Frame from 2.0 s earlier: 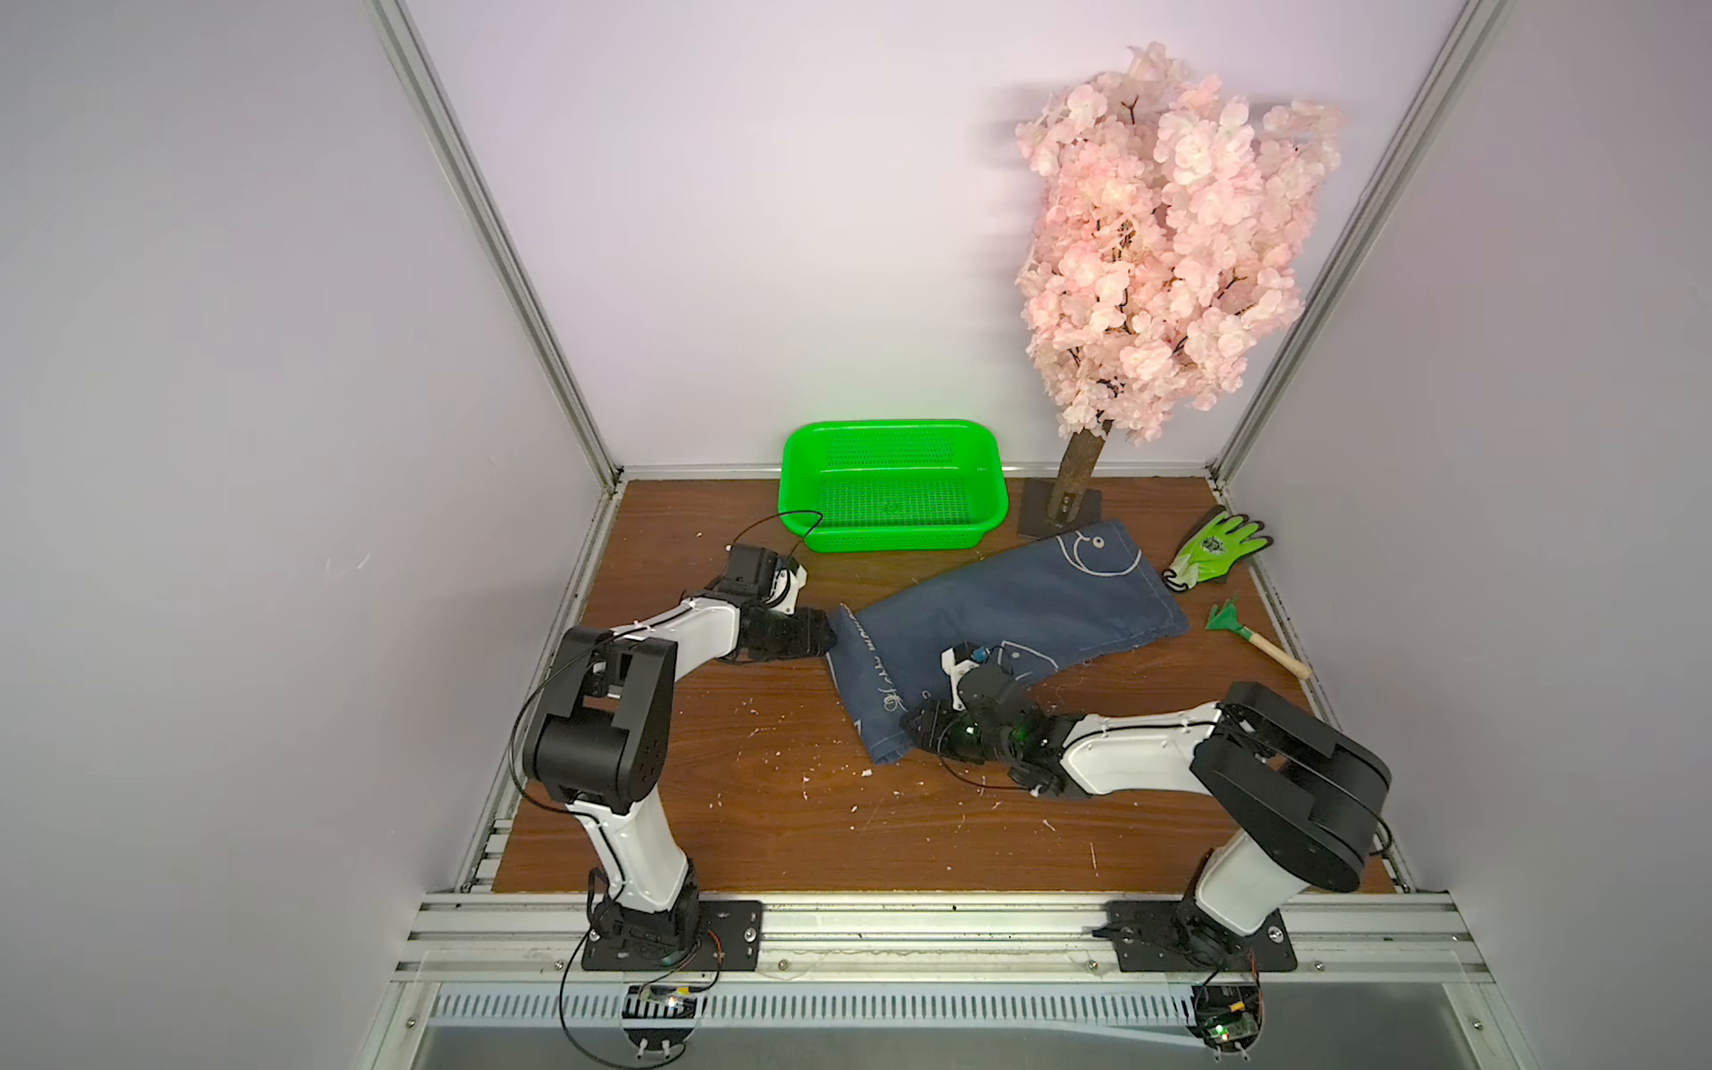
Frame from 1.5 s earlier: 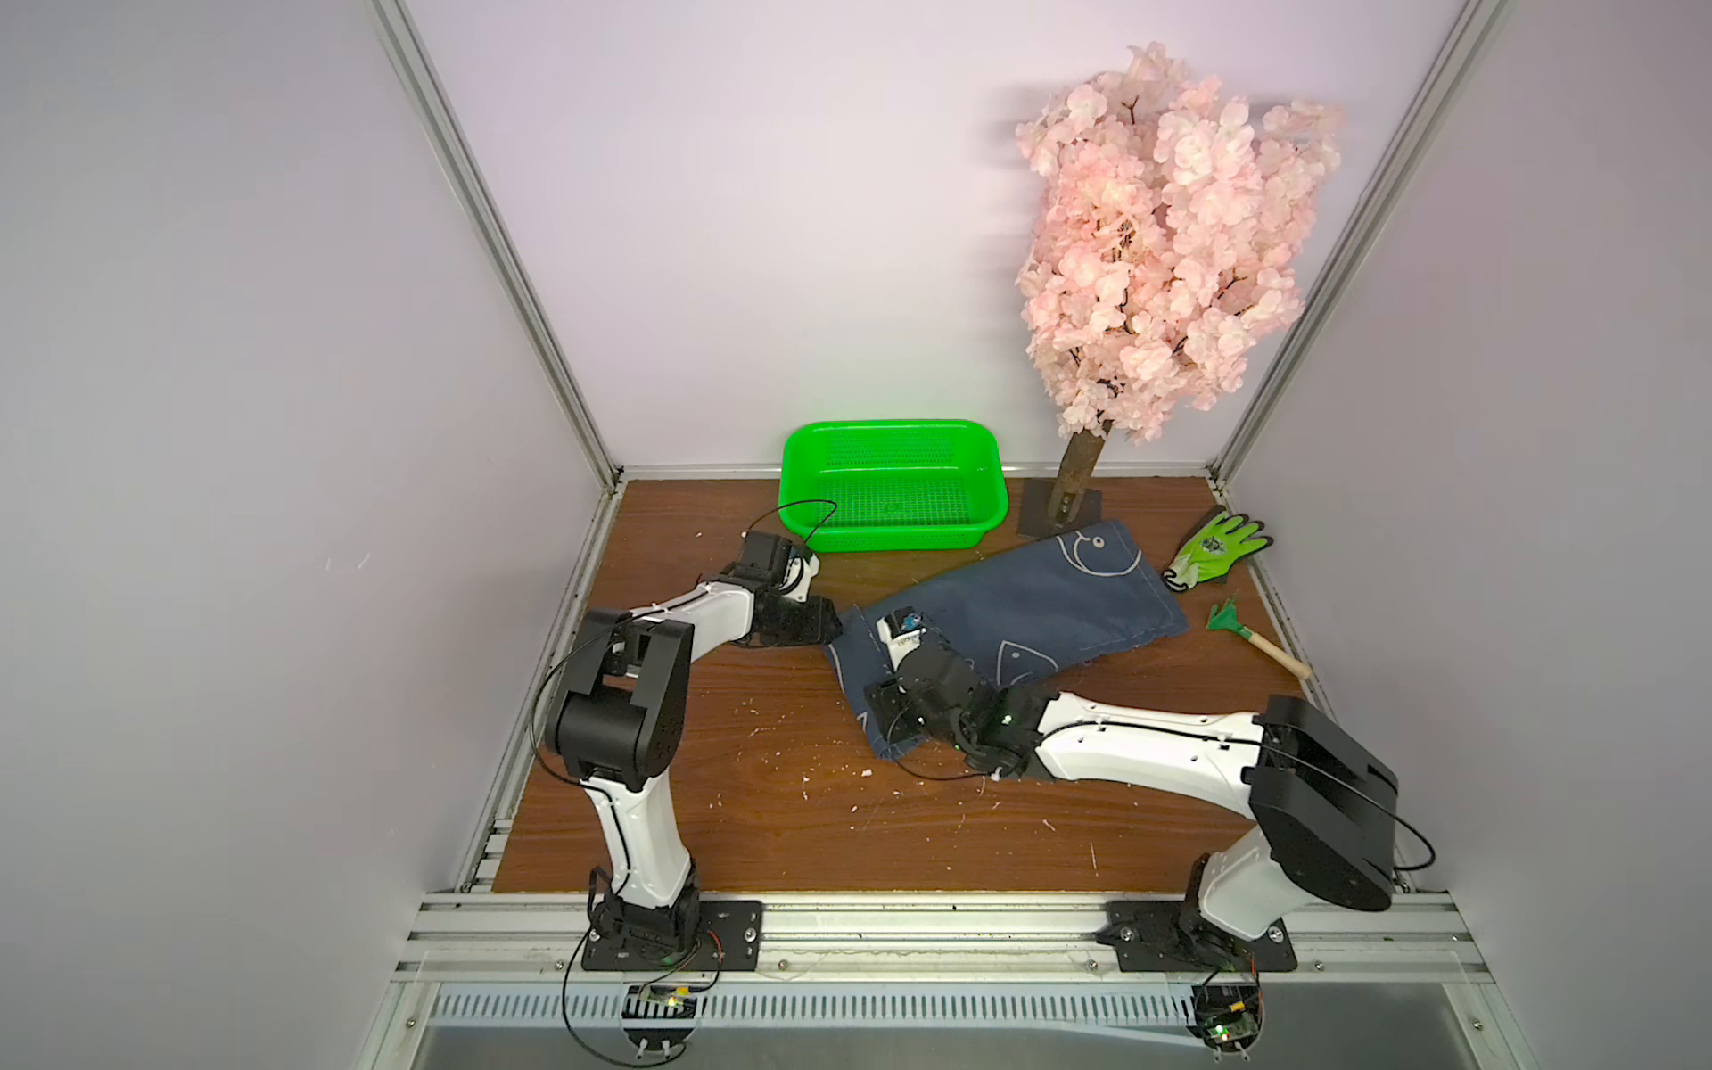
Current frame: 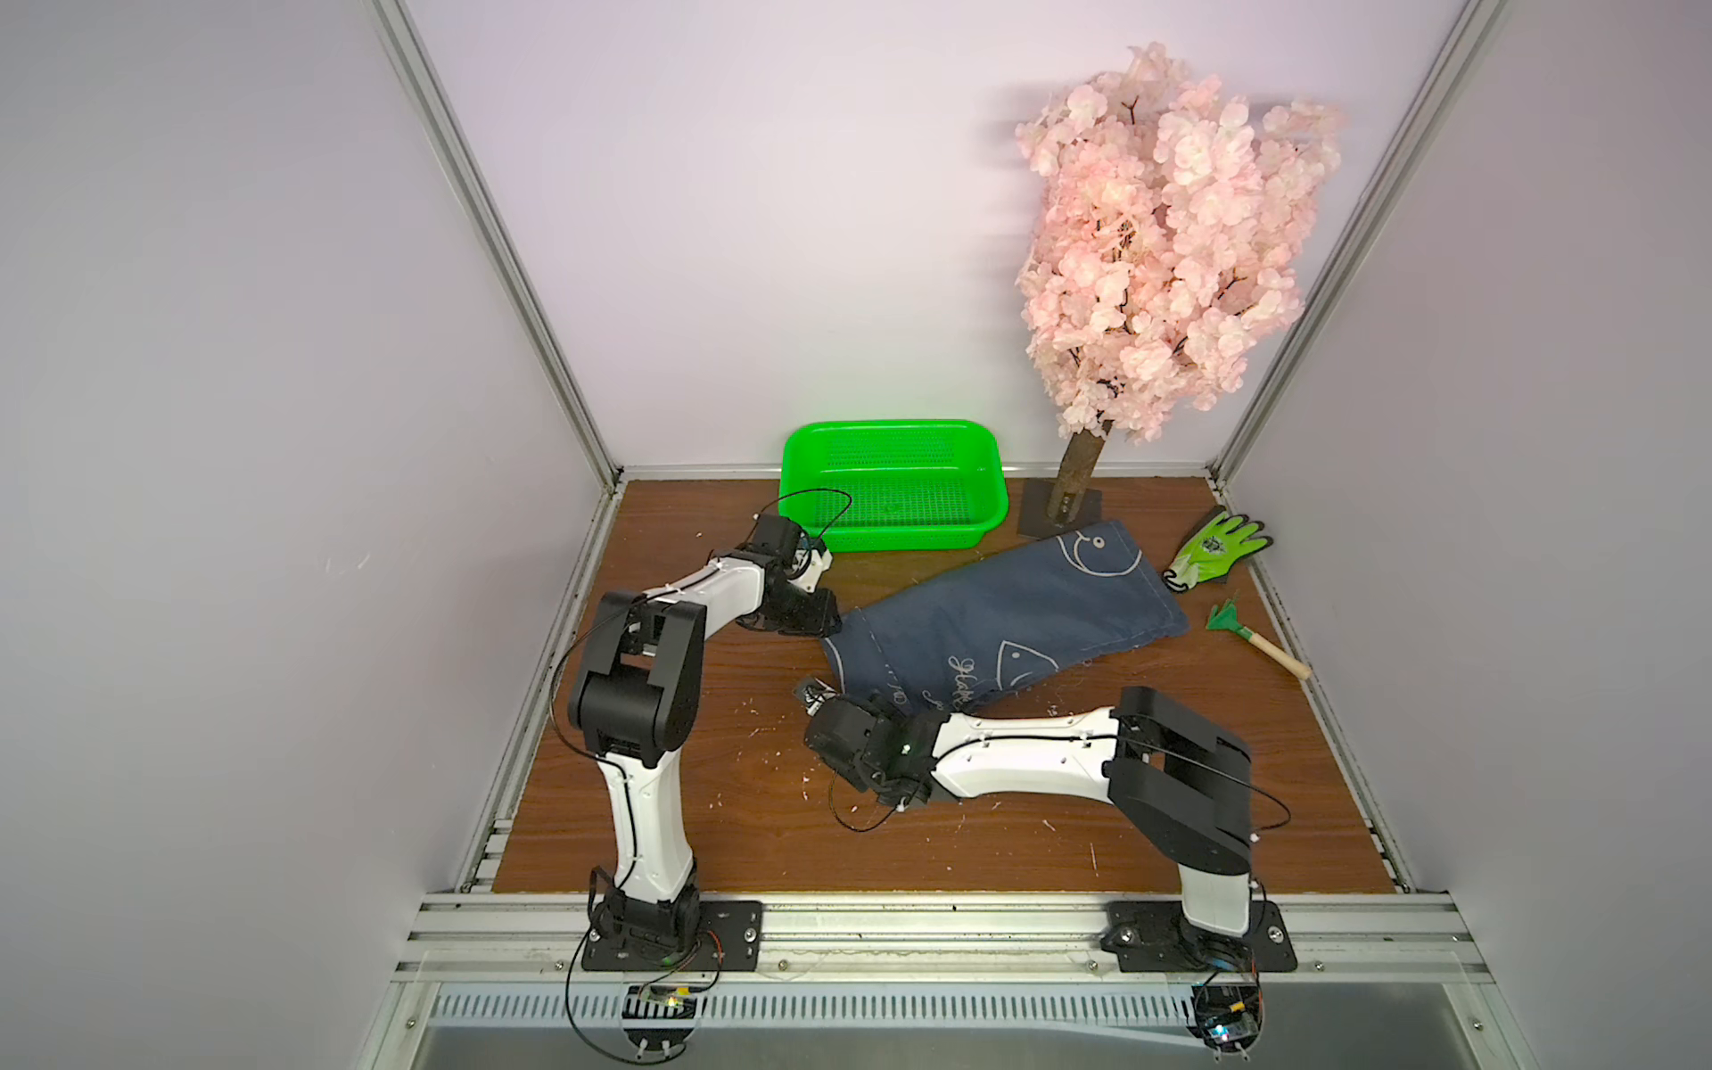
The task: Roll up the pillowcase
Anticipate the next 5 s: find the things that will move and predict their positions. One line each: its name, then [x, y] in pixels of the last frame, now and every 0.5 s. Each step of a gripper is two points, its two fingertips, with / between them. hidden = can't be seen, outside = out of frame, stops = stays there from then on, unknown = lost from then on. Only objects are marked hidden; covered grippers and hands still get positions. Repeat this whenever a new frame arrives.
robot's left gripper: [821, 627]/[841, 627] [823, 626]/[843, 626] [815, 623]/[846, 622] [787, 635]/[822, 630] [790, 656]/[825, 650] [810, 684]/[844, 680] [841, 652]/[874, 649] [853, 635]/[885, 632] [860, 626]/[891, 623] stops
robot's right gripper: [839, 736]/[868, 703] [866, 728]/[878, 711] [875, 715]/[875, 715] [875, 723]/[875, 723] [892, 710]/[892, 710] [910, 699]/[910, 699] [929, 695]/[930, 695] [947, 695]/[951, 697] [954, 681]/[966, 682] [916, 678]/[931, 670] [929, 713]/[939, 704]

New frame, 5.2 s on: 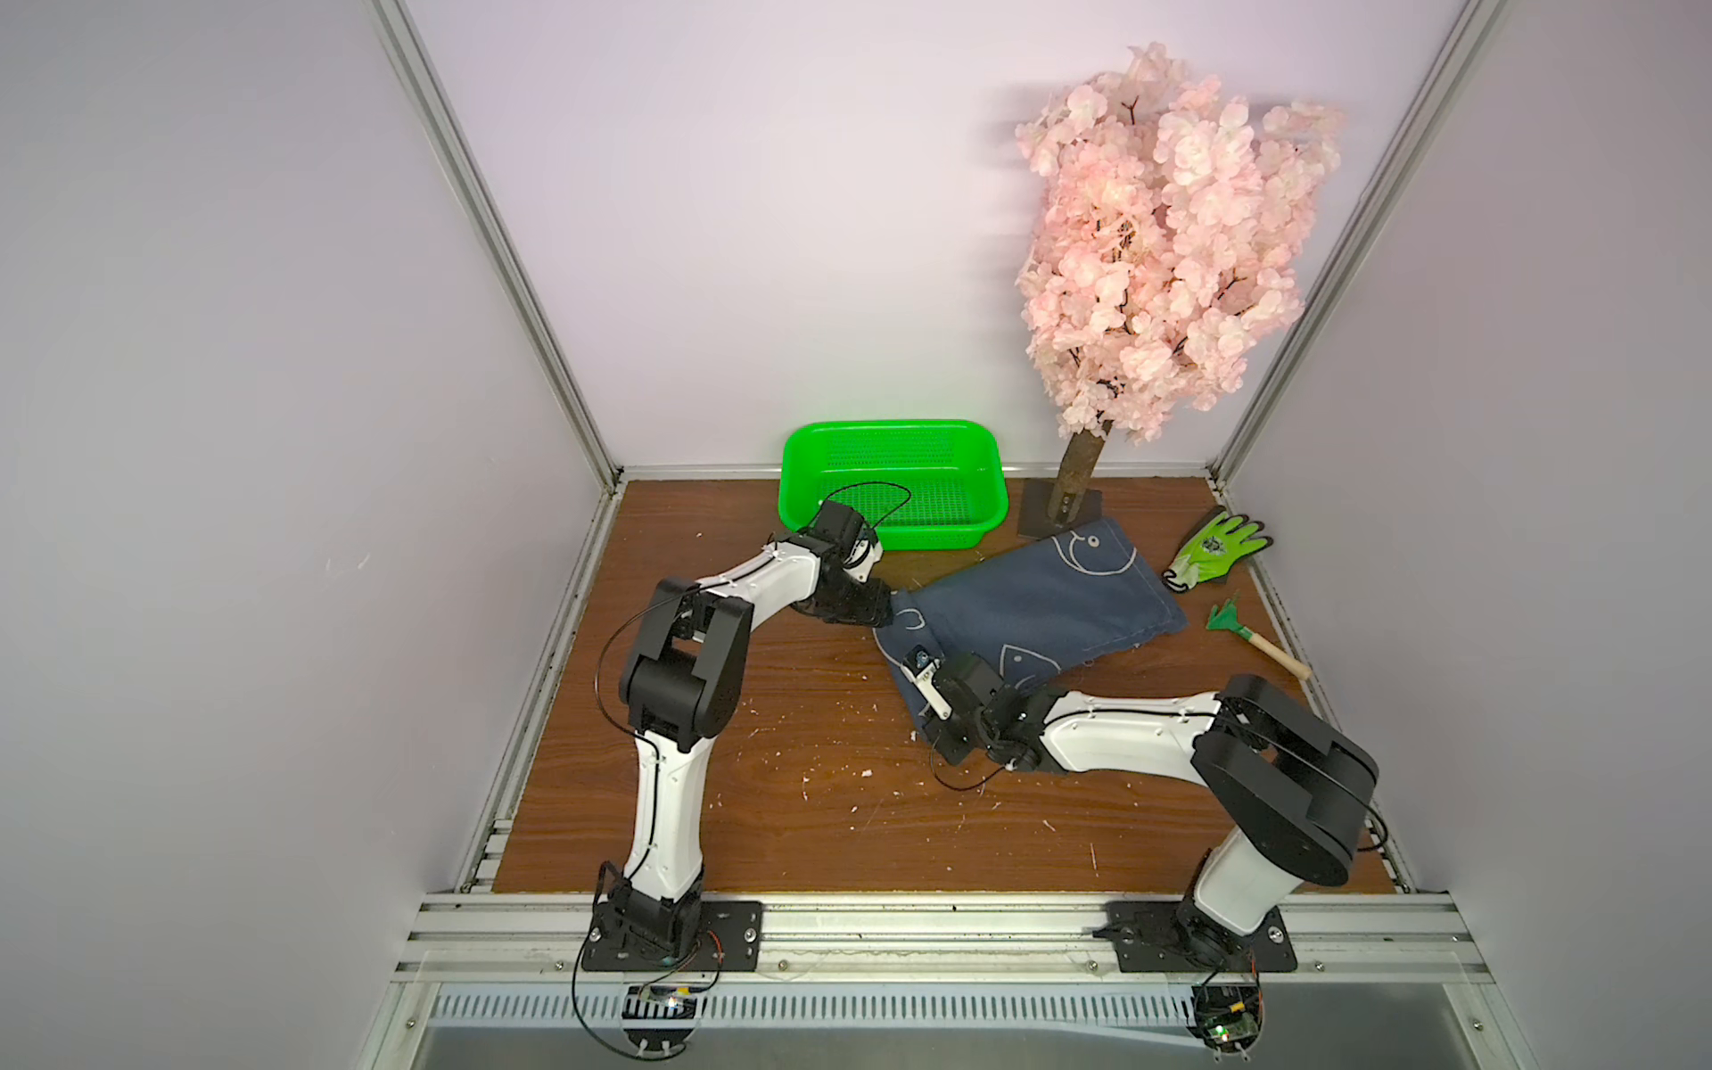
robot's left gripper: [862, 616]/[890, 617] [861, 613]/[887, 616] [863, 614]/[886, 617] [864, 614]/[886, 618] [862, 614]/[888, 617] [840, 593]/[873, 597] [826, 578]/[862, 583] [823, 595]/[857, 601] [855, 630]/[887, 635] [880, 624]/[910, 624] [889, 615]/[917, 618]
robot's right gripper: [930, 717]/[939, 709] [903, 720]/[925, 695] [888, 704]/[917, 673] [911, 689]/[924, 672] [913, 685]/[914, 684] [890, 709]/[891, 708] [911, 700]/[912, 699] [942, 681]/[942, 681] [958, 683]/[964, 683] [964, 677]/[973, 676] [972, 667]/[991, 662]

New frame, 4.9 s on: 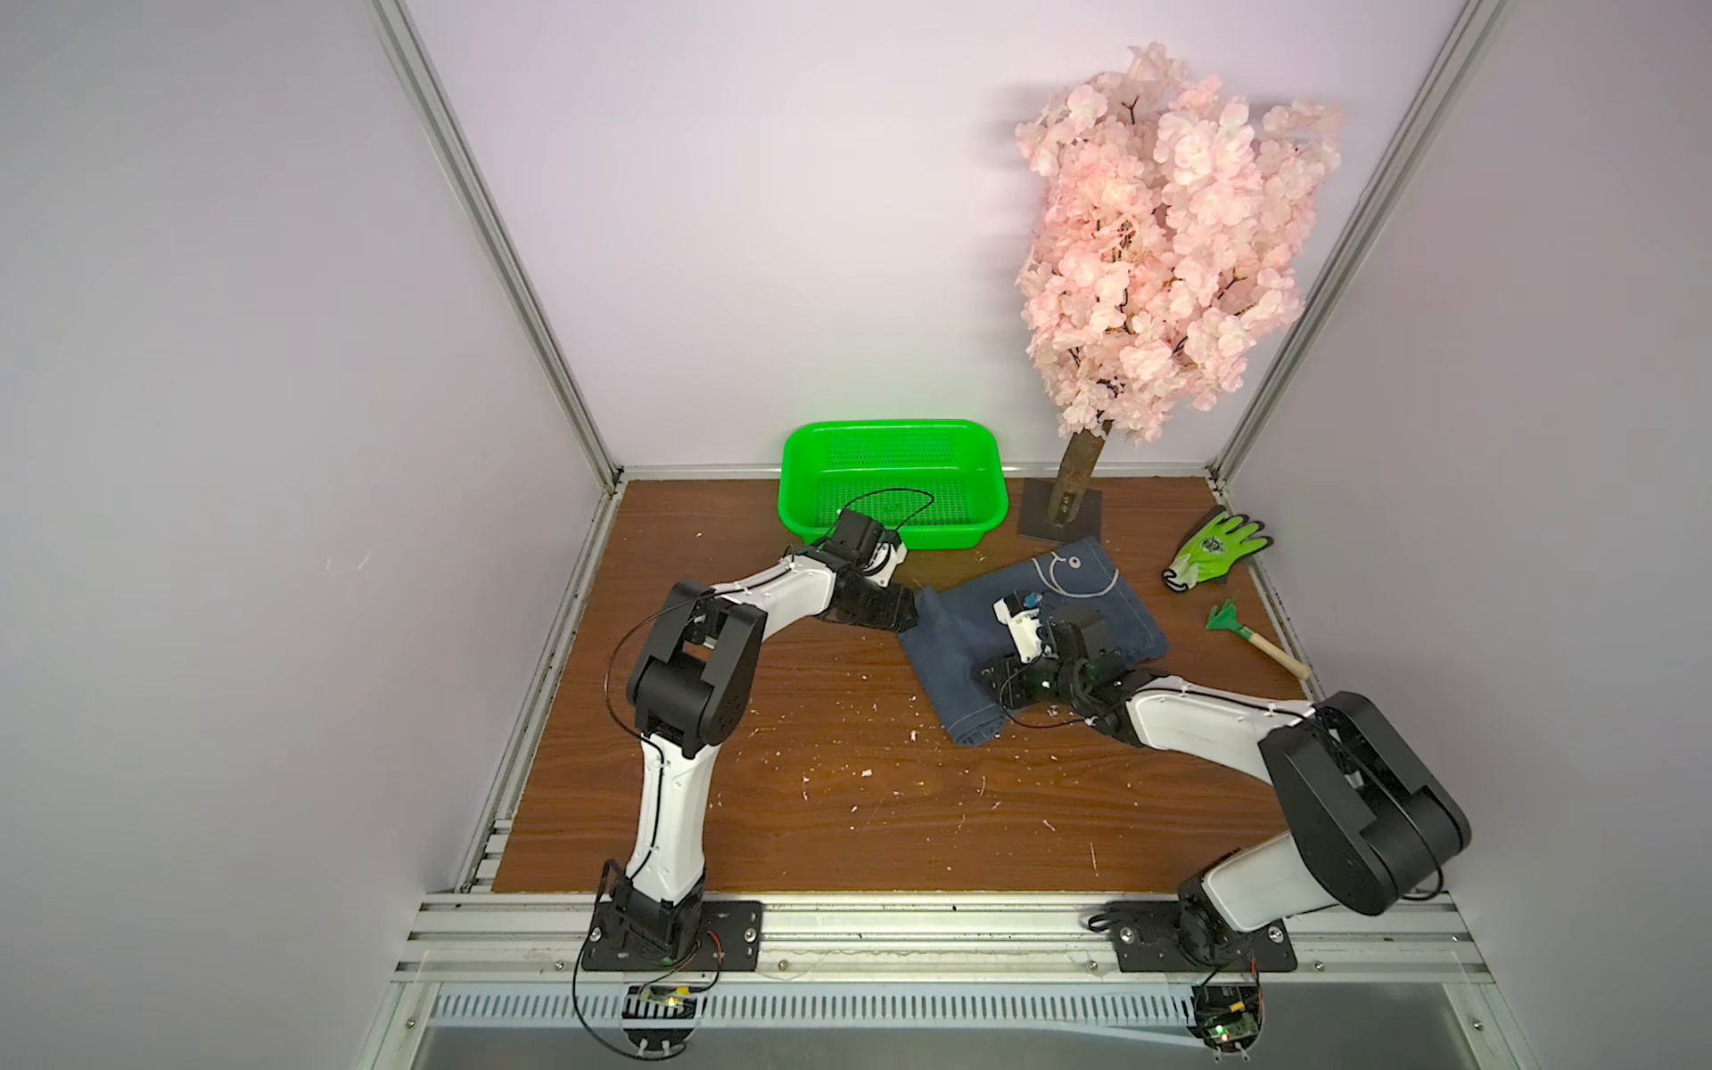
robot's left gripper: [890, 617]/[918, 619] [892, 612]/[918, 616] [891, 605]/[918, 611] [915, 589]/[940, 602] [914, 598]/[937, 610] [919, 600]/[941, 610] [918, 599]/[939, 609] [917, 599]/[938, 608] [907, 593]/[934, 604] [892, 525]/[924, 539] [884, 552]/[916, 566]
robot's right gripper: [971, 671]/[988, 667] [956, 692]/[968, 683] [967, 711]/[976, 705] [969, 712]/[978, 707] [972, 713]/[984, 705] [918, 696]/[947, 668] [928, 700]/[950, 669] [942, 689]/[945, 683] [927, 683]/[929, 682] [951, 690]/[953, 689] [986, 679]/[988, 679]

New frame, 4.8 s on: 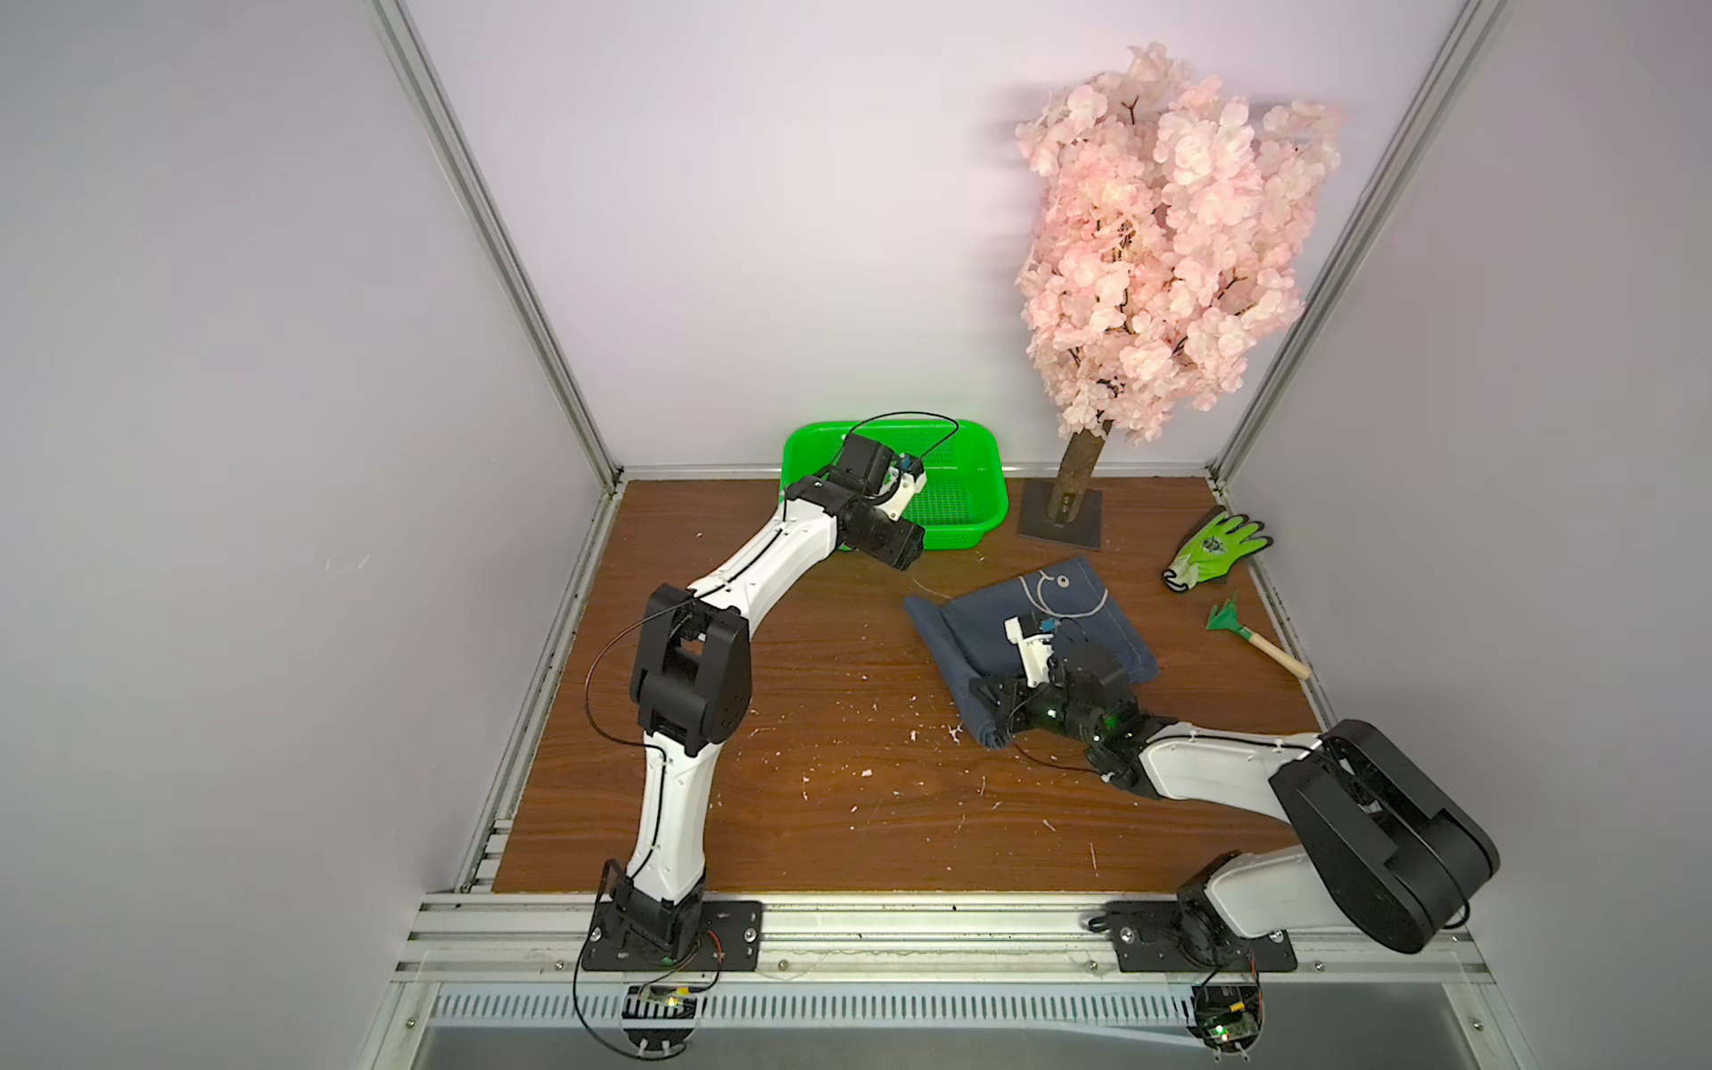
robot's left gripper: [889, 534]/[922, 549] [873, 576]/[906, 589] [917, 600]/[948, 611] [932, 582]/[962, 592] [937, 581]/[965, 591] [936, 586]/[961, 597] stops
robot's right gripper: [973, 683]/[973, 683] [998, 673]/[1004, 674] [1008, 669]/[1016, 670] [1011, 664]/[1021, 664] [1015, 658]/[1023, 658] [1015, 646]/[1024, 646] [991, 653]/[1001, 648] [1002, 696]/[1011, 693] [972, 690]/[999, 676] [962, 702]/[992, 671] [975, 689]/[989, 670]

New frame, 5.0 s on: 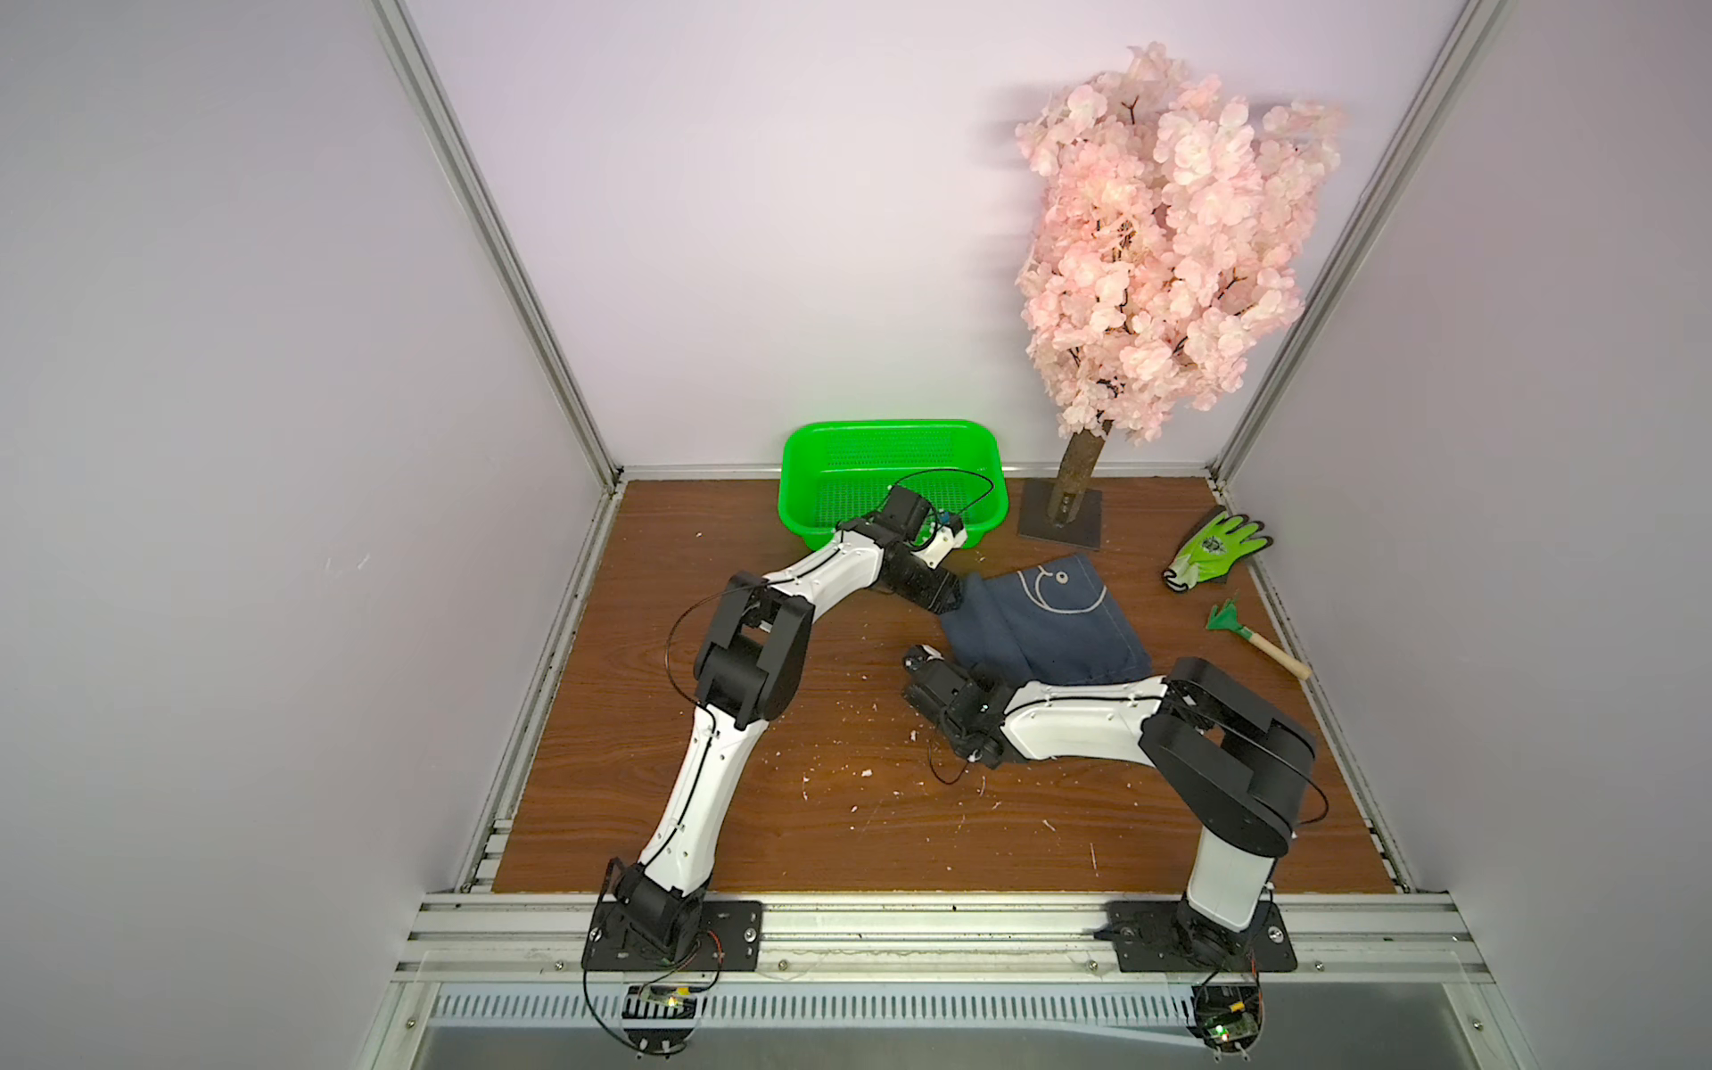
dark blue pillowcase: [1046, 639] [1038, 642] [1011, 658] [1022, 655] [1033, 653] stops
robot's left gripper: [940, 594]/[962, 604] [934, 590]/[960, 600] [903, 531]/[935, 542] [892, 570]/[923, 582] [908, 594]/[937, 606] [944, 586]/[973, 595] [962, 579]/[989, 588] [965, 590]/[989, 600] stops
robot's right gripper: [975, 689]/[989, 670] [976, 687]/[978, 685] [962, 699]/[965, 697] [987, 681]/[989, 681] [1009, 670]/[1016, 671] [1020, 676]/[1033, 677] [1029, 676]/[1046, 676] [1027, 675]/[1050, 672] [1030, 701]/[1052, 698] [1026, 682]/[1053, 678] [976, 683]/[1013, 656]

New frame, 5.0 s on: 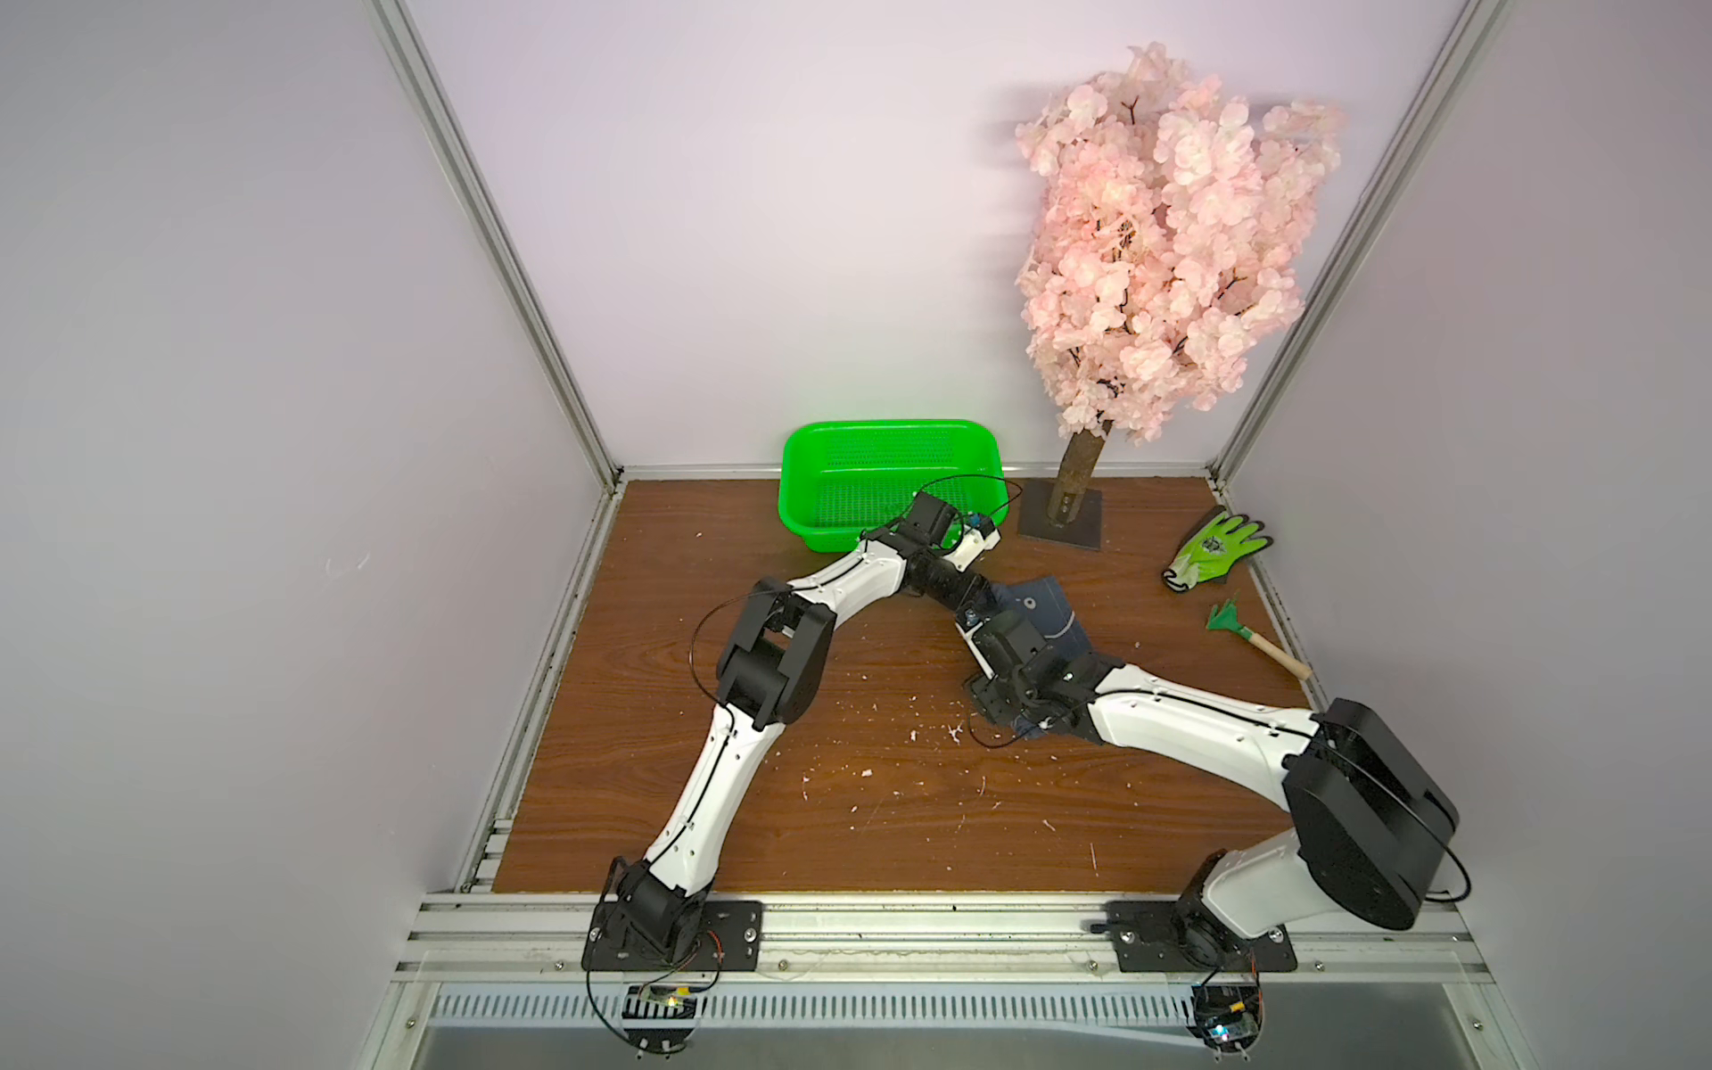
dark blue pillowcase: [1038, 655] [1035, 655] [1035, 655] [1019, 671] [1012, 681] [1017, 674] [1024, 666] [1033, 664] stops
robot's left gripper: [976, 594]/[996, 605] [975, 597]/[994, 606] [973, 598]/[992, 607] [958, 567]/[986, 582] [935, 547]/[966, 566] [933, 582]/[960, 600] [943, 609]/[970, 621] [944, 636]/[980, 625] [980, 625]/[1010, 605] [994, 619]/[1015, 604] [1007, 621]/[1027, 610]
robot's right gripper: [976, 683]/[1013, 656] [977, 689]/[1006, 655] [995, 679]/[1002, 670] [981, 684]/[983, 682] [983, 692]/[985, 691] [1006, 675]/[1014, 676] [1034, 661]/[1052, 663] [1048, 659]/[1070, 659] stops

